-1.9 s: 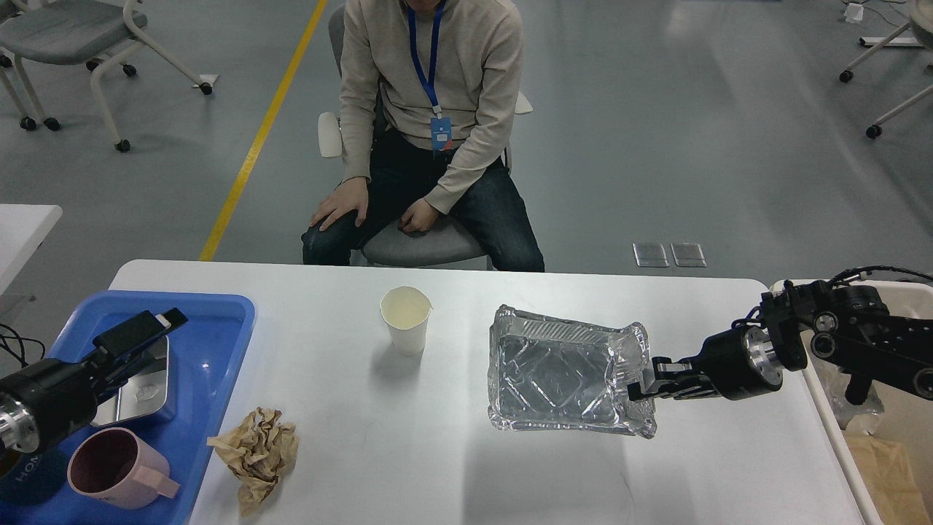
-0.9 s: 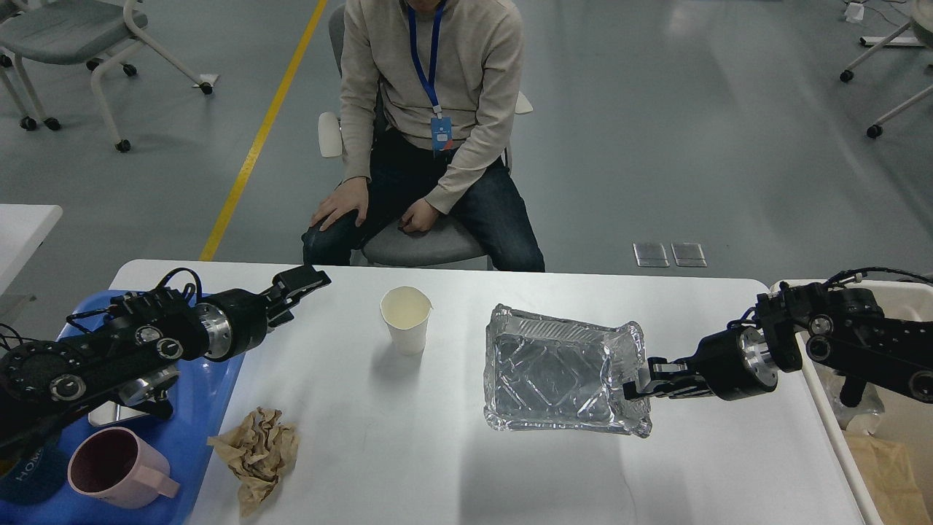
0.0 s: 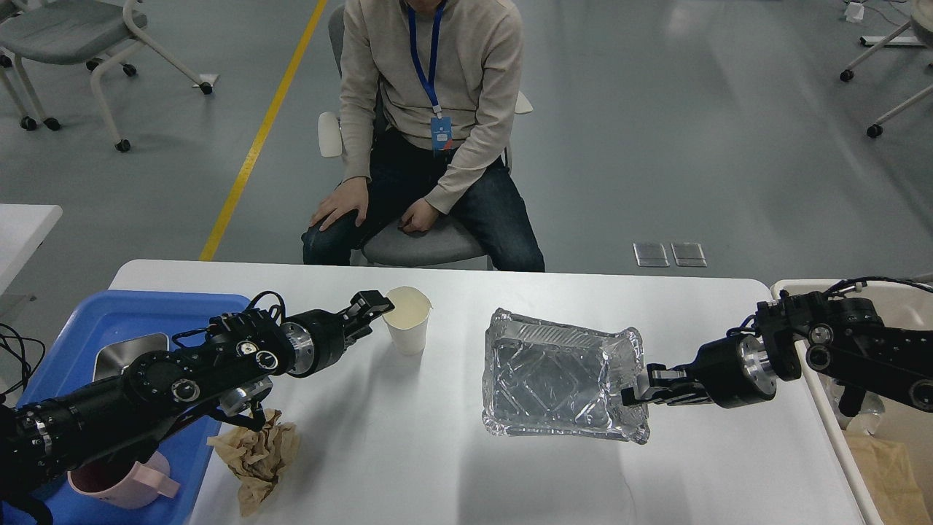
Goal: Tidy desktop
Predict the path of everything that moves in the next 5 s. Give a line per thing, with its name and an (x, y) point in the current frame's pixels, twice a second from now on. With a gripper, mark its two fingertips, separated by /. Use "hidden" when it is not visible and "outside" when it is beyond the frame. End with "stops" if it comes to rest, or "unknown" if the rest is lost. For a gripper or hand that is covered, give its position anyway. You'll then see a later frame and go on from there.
aluminum foil tray: (563, 379) (558, 382) (557, 389) (556, 395) (551, 402) (537, 407) (518, 409) (511, 411) (514, 407) (515, 407) (516, 416)
white paper cup: (407, 319) (407, 319) (423, 322) (427, 316) (400, 298) (396, 250) (458, 229) (530, 277) (533, 325) (537, 366) (522, 405)
robot's left gripper: (387, 302)/(369, 321) (391, 315)/(379, 326) (392, 322)/(387, 327) (396, 325)/(395, 325) (387, 316)/(387, 316) (320, 272)/(320, 272) (417, 213)/(417, 213) (489, 271)/(489, 271) (491, 325)/(490, 325) (501, 349)/(494, 351) (506, 349)/(474, 360)
robot's right gripper: (617, 396)/(617, 396) (613, 400)/(613, 400) (611, 406)/(611, 406) (610, 412)/(610, 412) (608, 417)/(608, 417) (582, 428)/(582, 428) (569, 424)/(569, 424) (567, 412)/(567, 412) (575, 411)/(575, 411) (570, 408)/(570, 408) (570, 417)/(570, 417)

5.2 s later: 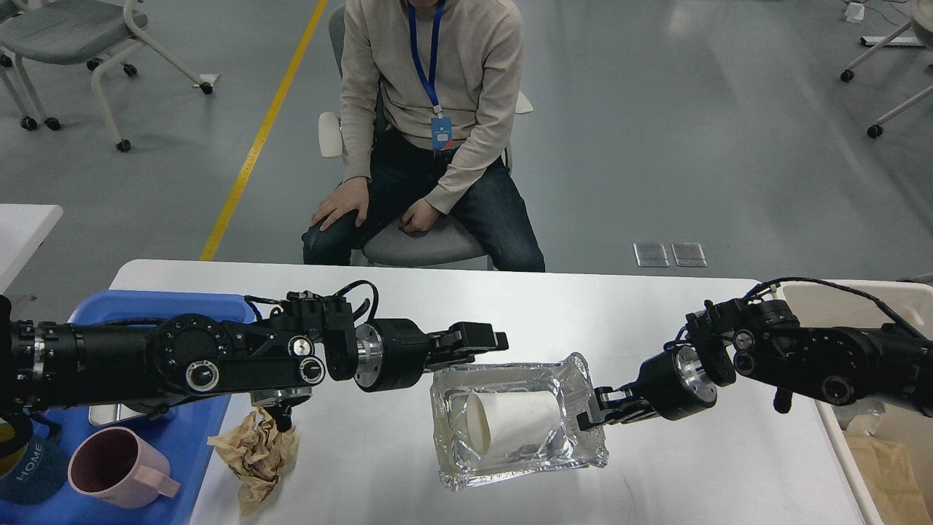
aluminum foil tray: (518, 421) (524, 421) (532, 417) (536, 417) (539, 416) (540, 412) stops
white paper cup: (512, 421) (529, 431) (537, 423) (545, 428) (550, 427) (552, 424) (548, 421) stops
crumpled brown paper: (255, 456) (255, 456) (255, 456) (255, 456) (255, 456) (255, 456) (255, 456) (255, 456) (257, 457) (261, 462) (285, 462)
robot's left gripper: (505, 342)/(474, 354) (480, 292)/(452, 310) (353, 258)/(328, 281) (204, 249)/(175, 280) (44, 295)/(10, 333) (70, 320)/(35, 358) (187, 384)/(151, 414) (251, 396)/(216, 423) (262, 413)/(224, 439) (275, 447)/(237, 470) (278, 466)/(277, 467)
robot's right gripper: (573, 423)/(573, 423) (578, 425)/(578, 425) (588, 424)/(588, 424) (592, 422)/(592, 422) (596, 423)/(596, 423) (596, 422)/(596, 422) (593, 419)/(593, 419) stops

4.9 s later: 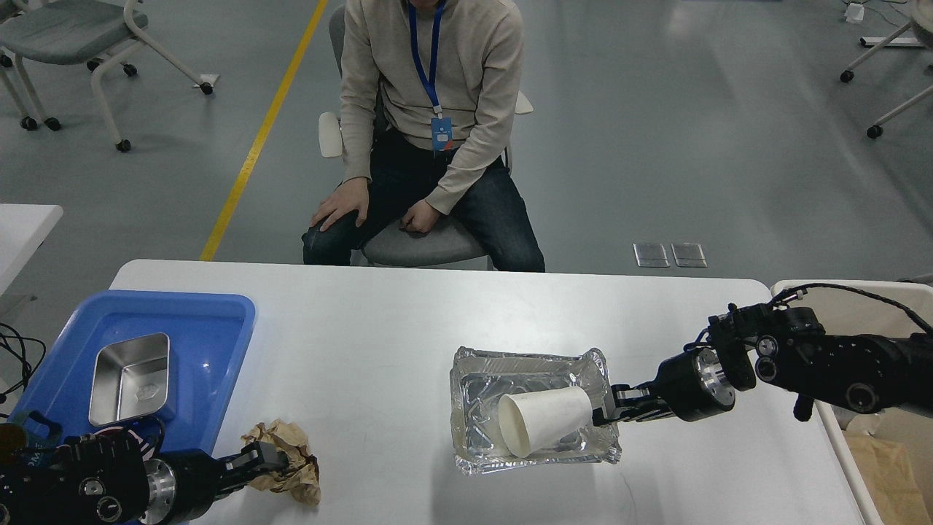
aluminum foil tray: (534, 410) (531, 409) (528, 409) (524, 407) (523, 410) (525, 410) (523, 411) (524, 419) (535, 419) (577, 399) (674, 347)
white paper cup: (544, 420) (542, 420) (539, 419) (534, 417) (534, 419) (535, 417) (534, 418) (539, 426) (551, 427) (595, 413) (686, 362)
crumpled brown paper: (283, 461) (292, 405) (300, 328) (374, 287) (463, 328) (479, 370) (469, 405) (468, 429) (478, 426) (523, 398) (620, 333)
robot's left gripper: (278, 459)/(269, 464) (278, 431)/(277, 432) (275, 329)/(274, 330) (355, 288)/(354, 288) (455, 334)/(452, 334) (473, 367)/(469, 367) (465, 388)/(439, 391) (468, 350)/(429, 360) (383, 168)/(364, 211) (265, 129)/(283, 187) (209, 153)/(241, 209)
robot's right gripper: (588, 418)/(588, 418) (587, 417)/(587, 417) (587, 416)/(587, 416) (578, 415)/(578, 415) (578, 415)/(578, 415) (579, 415)/(579, 415) (578, 414)/(578, 414) (581, 414)/(581, 414) (590, 416)/(590, 416) (622, 409)/(622, 409) (728, 362)/(728, 362)

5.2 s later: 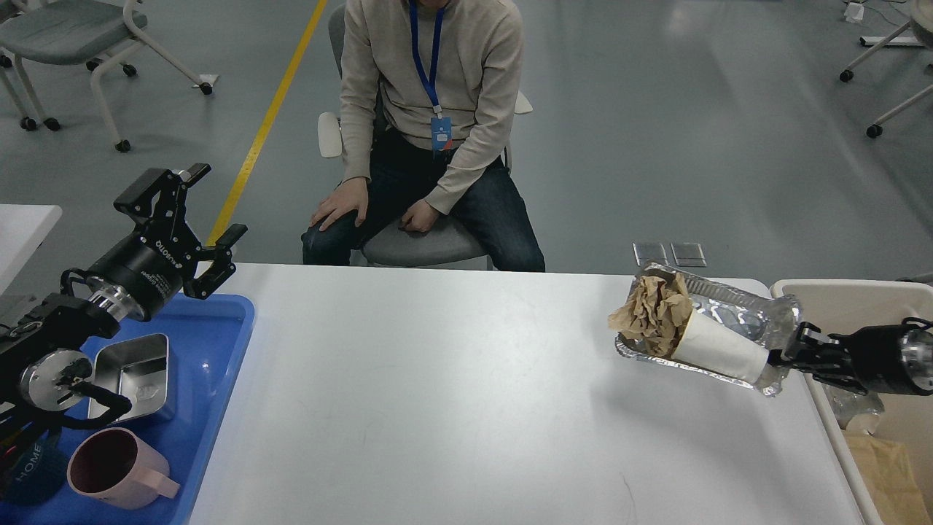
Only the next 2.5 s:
aluminum foil tray: (707, 330) (839, 325) (902, 340) (893, 366) (885, 392) (876, 410)
white paper cup: (717, 344) (839, 342) (905, 357) hidden hidden hidden
crumpled brown paper: (653, 311) (793, 291) (865, 305) hidden hidden hidden
robot's left gripper: (209, 170)/(241, 225) (127, 179)/(179, 228) (142, 204)/(195, 247) (164, 220)/(215, 259) (152, 219)/(204, 258) (128, 227)/(183, 265)
robot's right gripper: (770, 355)/(770, 355) (886, 370)/(886, 370) outside outside (901, 284)/(888, 338) (832, 154)/(779, 196)

